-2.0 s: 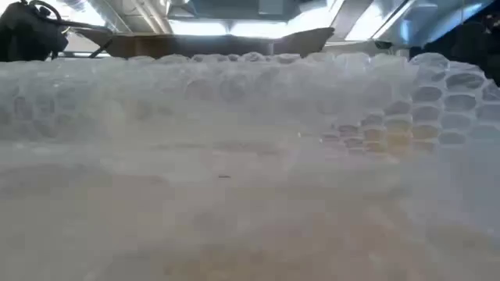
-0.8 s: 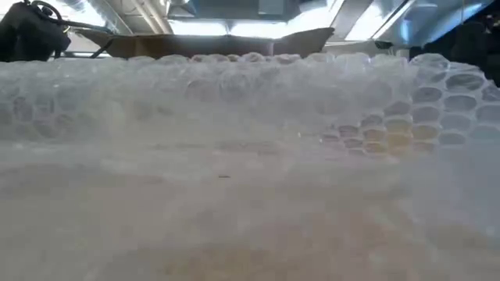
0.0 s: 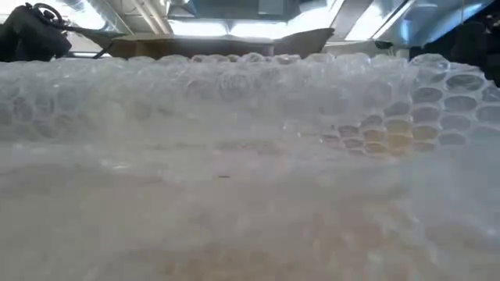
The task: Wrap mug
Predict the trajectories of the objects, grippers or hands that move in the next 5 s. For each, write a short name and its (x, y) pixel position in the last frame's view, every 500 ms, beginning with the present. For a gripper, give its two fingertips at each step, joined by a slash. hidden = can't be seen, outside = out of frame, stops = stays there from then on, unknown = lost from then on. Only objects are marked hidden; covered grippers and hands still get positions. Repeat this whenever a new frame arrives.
left gripper: (87, 133)/(68, 134) (87, 133)/(68, 134) (86, 130)/(64, 133) outside outside outside outside outside outside outside (76, 51)/(52, 54)
right gripper: (426, 129)/(445, 140) (426, 129)/(445, 140) (426, 129)/(445, 140) (427, 129)/(446, 140) (428, 129)/(448, 140) (432, 127)/(452, 139) (444, 121)/(463, 131) (455, 114)/(475, 123) (466, 109)/(486, 116) (456, 66)/(475, 68) (409, 13)/(429, 5)

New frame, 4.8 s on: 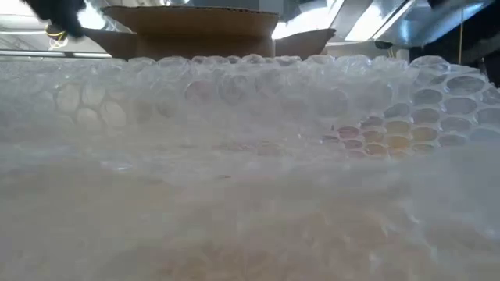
bubble wrap sheet: (250, 168) (250, 168) (250, 167) (250, 166) (239, 163) (230, 161) (230, 164) (228, 160) (246, 172) (252, 156) (258, 140)
left gripper: (83, 36)/(62, 30) (66, 74)/(35, 90) (64, 101)/(37, 109) (62, 129)/(39, 129) (82, 75)/(64, 78) (76, 41)/(70, 41) (0, 62)/(13, 52) (8, 65)/(20, 53) (100, 51)/(94, 45) (112, 44)/(104, 43) (123, 37)/(113, 41)
right gripper: (431, 6)/(449, 0) (377, 23)/(398, 12) (407, 86)/(430, 78) (437, 148)/(461, 144) (453, 163)/(470, 160) (469, 178)/(481, 174) (480, 183)/(492, 180) (465, 183)/(477, 180) (422, 180)/(434, 180) (420, 180)/(432, 180) (418, 181)/(430, 181)

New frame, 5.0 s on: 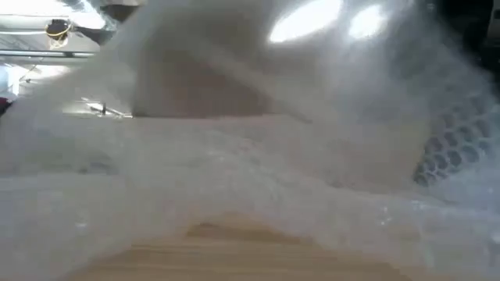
bubble wrap sheet: (258, 140) (251, 158) (246, 172) (246, 172) (246, 172) (246, 172) (246, 173) (252, 197) (258, 197) (257, 194) (238, 207)
left gripper: (123, 37)/(113, 41) (113, 40)/(106, 39) (103, 46)/(97, 43) (90, 71)/(80, 71) (54, 115)/(56, 106) (19, 159)/(32, 141) (9, 170)/(46, 142) (9, 184)/(73, 147) (5, 176)/(42, 149) (0, 164)/(6, 150) outside
right gripper: (418, 181)/(430, 181) (431, 143)/(441, 140) (436, 109)/(445, 104) (410, 97)/(424, 91) (398, 113)/(416, 109) (387, 129)/(408, 127) (352, 126)/(375, 129) (350, 200)/(373, 201) (423, 183)/(437, 187) (494, 148)/(498, 156) outside

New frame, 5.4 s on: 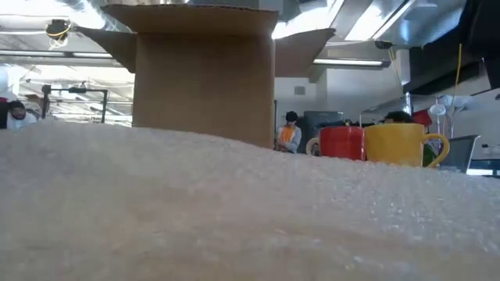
bubble wrap sheet: (238, 207) (240, 210) (245, 218) (250, 223) stops
yellow mug: (401, 150) (401, 150) (401, 150) (401, 150) (401, 150) (401, 150) (401, 150) (401, 150) (401, 150) (401, 150) (394, 136)
left gripper: outside (79, 111)/(70, 111) (127, 158)/(119, 158) outside (0, 51)/(12, 48) (48, 61)/(28, 82) (85, 59)/(49, 95) (102, 49)/(68, 89) (110, 53)/(72, 92) (119, 57)/(76, 94) (119, 57)/(76, 94)
right gripper: outside outside outside outside outside outside outside (420, 99)/(406, 87) (411, 116)/(398, 103) (402, 132)/(391, 119) (384, 125)/(388, 116)

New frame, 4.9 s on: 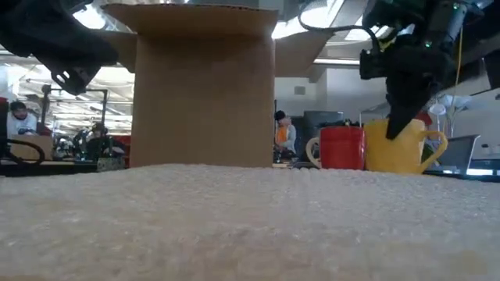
yellow mug: (400, 148) (368, 90) (346, 99) (342, 111) (338, 123) (334, 134) stops
left gripper: (119, 57)/(76, 94) (122, 59)/(79, 94) (124, 60)/(79, 95) (118, 67)/(73, 100) (113, 75)/(66, 104) (107, 82)/(60, 108) stops
right gripper: (390, 139)/(392, 130) (361, 67)/(369, 59) (337, 72)/(344, 62) (329, 78)/(336, 70) (321, 84)/(328, 78) (312, 91)/(320, 86) (368, 23)/(378, 14) outside outside outside outside

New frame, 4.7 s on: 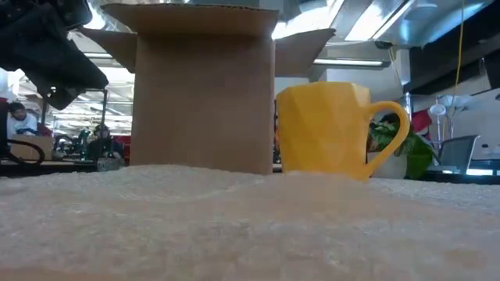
bubble wrap sheet: (250, 222) (261, 212) (271, 202) (273, 200) (266, 207) (262, 214) (263, 209) (264, 207) (267, 204) (269, 200) (267, 204)
left gripper: (108, 83)/(61, 108) (108, 83)/(61, 108) (108, 83)/(61, 108) (105, 82)/(60, 108) (95, 80)/(55, 107) (95, 80)/(55, 107) (97, 75)/(56, 106) (113, 79)/(69, 111) (148, 80)/(102, 117) (194, 65)/(144, 109) (264, 56)/(196, 101)
right gripper: outside outside outside (360, 60)/(372, 57) (306, 69)/(323, 69) (324, 109)/(336, 108) (314, 100)/(327, 99) (308, 94)/(321, 92) (299, 79)/(313, 76) (288, 65)/(303, 61) (290, 81)/(304, 79)

